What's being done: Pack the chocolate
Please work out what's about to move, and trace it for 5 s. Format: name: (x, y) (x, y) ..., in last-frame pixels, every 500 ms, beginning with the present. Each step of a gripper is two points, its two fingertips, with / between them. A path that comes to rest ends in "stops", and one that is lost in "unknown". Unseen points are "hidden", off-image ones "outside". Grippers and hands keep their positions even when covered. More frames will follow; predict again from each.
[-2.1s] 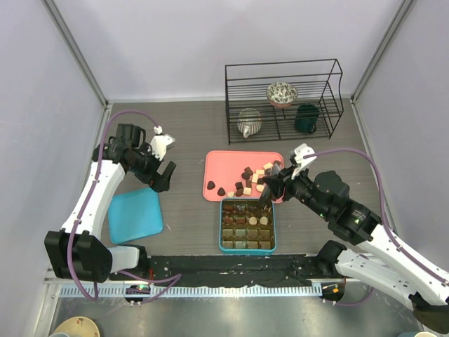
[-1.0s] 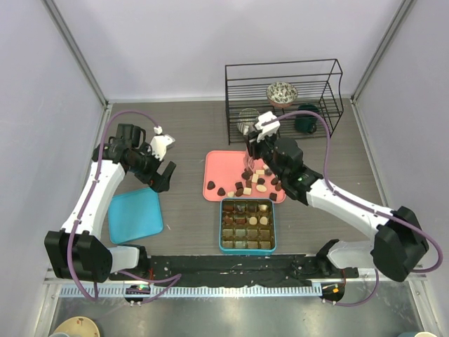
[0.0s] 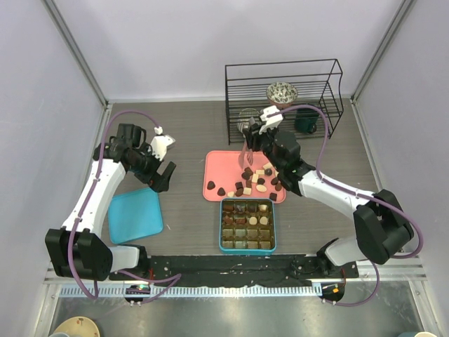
metal tongs: (248, 143) (249, 146) (251, 148) (253, 145) (253, 139) (252, 140) (246, 148) (248, 143) (248, 145) (241, 147) (232, 152)
brown square chocolate: (248, 171) (248, 171) (248, 171) (246, 165) (244, 156) (242, 156) (239, 157) (245, 156) stops
robot's right gripper: (244, 129)/(252, 126) (245, 131)/(252, 128) (248, 135)/(256, 132) (254, 139)/(260, 137) (253, 135)/(258, 133) (249, 125)/(254, 123) (243, 136)/(248, 134) (244, 129)/(250, 127) (243, 127)/(253, 123) (244, 127)/(253, 124) (245, 140)/(252, 136)

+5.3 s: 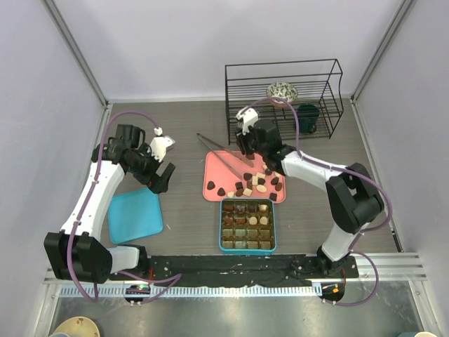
metal tongs: (226, 156) (226, 156) (226, 156) (220, 148) (214, 140) (211, 134) (205, 131) (187, 137) (172, 139) (166, 142) (167, 151)
robot's left gripper: (150, 174)/(167, 189) (150, 174)/(167, 189) (150, 174)/(167, 189) (149, 175)/(166, 190) (148, 175)/(165, 191) (166, 152)/(179, 173) (186, 171)/(184, 190) (184, 182)/(181, 200) (183, 184)/(179, 204) (180, 196)/(180, 197) (182, 188)/(182, 189)
robot's right gripper: (237, 143)/(244, 139) (231, 149)/(236, 144) (235, 157)/(240, 152) (238, 160)/(239, 159) (235, 151)/(235, 150) (226, 139)/(227, 139) (210, 153)/(210, 153) (192, 159)/(192, 159) (180, 157)/(180, 157) (174, 162)/(174, 162) (203, 175)/(214, 154)

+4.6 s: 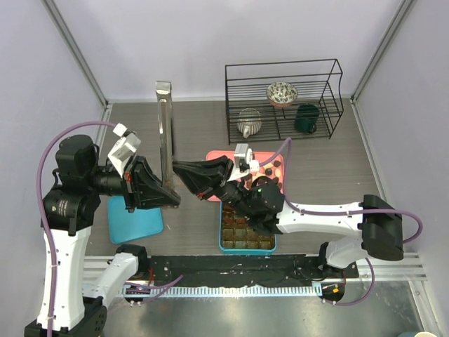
metal tongs: (166, 143) (168, 155) (170, 168) (175, 173) (182, 168) (184, 180) (188, 176) (189, 176) (189, 176) (189, 175) (187, 173)
robot's left gripper: (180, 197)/(180, 197) (184, 179)/(184, 179) (176, 175)/(176, 176) (169, 199)/(169, 199) (167, 196)/(167, 197) (168, 206)/(168, 207) (175, 206)/(175, 207) stops
robot's right gripper: (172, 166)/(174, 162) (236, 177)/(246, 154) (245, 198)/(258, 169) (229, 215)/(239, 182) (224, 216)/(233, 184) (207, 191)/(217, 158) (197, 200)/(198, 164) (188, 194)/(189, 157) (180, 195)/(180, 163) (177, 188)/(177, 160) (177, 182)/(177, 163)

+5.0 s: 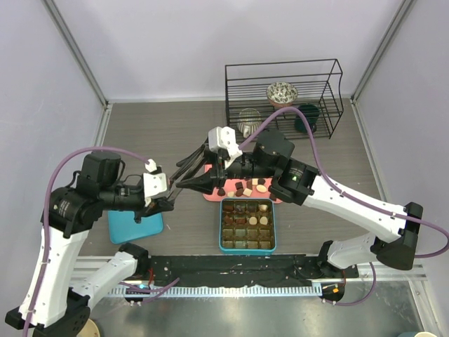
metal tongs: (187, 173) (189, 170) (198, 162) (233, 144) (247, 136) (248, 135) (249, 134) (250, 137) stops
robot's left gripper: (175, 206)/(175, 207) (171, 192)/(175, 217) (144, 172)/(160, 204) (142, 174)/(163, 193) (131, 168)/(155, 178) (136, 173)/(159, 181) stops
robot's right gripper: (177, 182)/(177, 164) (177, 178)/(177, 169) (187, 162)/(189, 156) (227, 139)/(232, 137) (245, 131)/(250, 130) (245, 128)/(252, 127) (248, 128)/(258, 128) (249, 130)/(261, 129) (249, 135)/(261, 134) (247, 132)/(258, 132) (249, 133)/(257, 132)

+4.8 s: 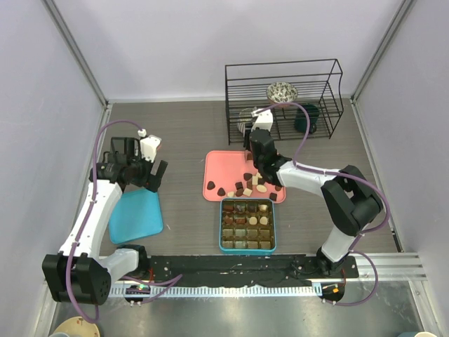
metal tongs: (248, 141) (255, 138) (259, 151) (253, 178) (237, 198) (227, 205) (228, 199) (226, 176) (217, 153) (210, 157) (213, 163)
brown square chocolate: (250, 157) (249, 155) (249, 170) (246, 199) (235, 221) (227, 232) stops
robot's left gripper: (137, 173)/(159, 183) (136, 172)/(159, 183) (140, 174)/(162, 184) (144, 164)/(165, 172) (144, 166)/(166, 174) (143, 165)/(165, 173) (141, 166)/(164, 174) (141, 166)/(163, 174) stops
robot's right gripper: (248, 132)/(257, 132) (253, 137)/(261, 137) (257, 143)/(264, 141) (248, 177)/(253, 172) (229, 202)/(233, 196) (220, 206)/(225, 198) (219, 206)/(226, 196) (218, 171)/(225, 164) (209, 153)/(215, 147) (205, 156)/(213, 149) (206, 162)/(213, 155)

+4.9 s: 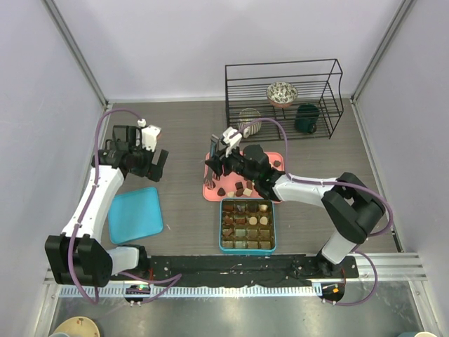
metal tongs: (212, 162) (218, 165) (224, 167) (233, 188) (239, 201) (241, 208) (230, 201) (210, 197) (184, 196) stops
dark heart-shaped chocolate: (210, 185) (215, 185) (219, 185) (229, 207) (237, 222) (241, 231) stops
robot's left gripper: (138, 166)/(161, 175) (137, 167)/(160, 176) (136, 166)/(159, 175) (136, 166)/(159, 176) (135, 166)/(159, 175) (135, 168)/(159, 177) (135, 168)/(158, 178) (141, 169)/(164, 178) (150, 174)/(172, 182) (147, 176)/(168, 185) (132, 178)/(155, 183)
robot's right gripper: (206, 162)/(213, 155) (207, 161)/(212, 156) (216, 154)/(221, 149) (231, 192)/(235, 186) (234, 202)/(238, 196) (234, 209)/(239, 203) (233, 206)/(240, 196) (228, 193)/(231, 190) (215, 178)/(218, 175) (205, 192)/(212, 183) (181, 195)/(187, 183)

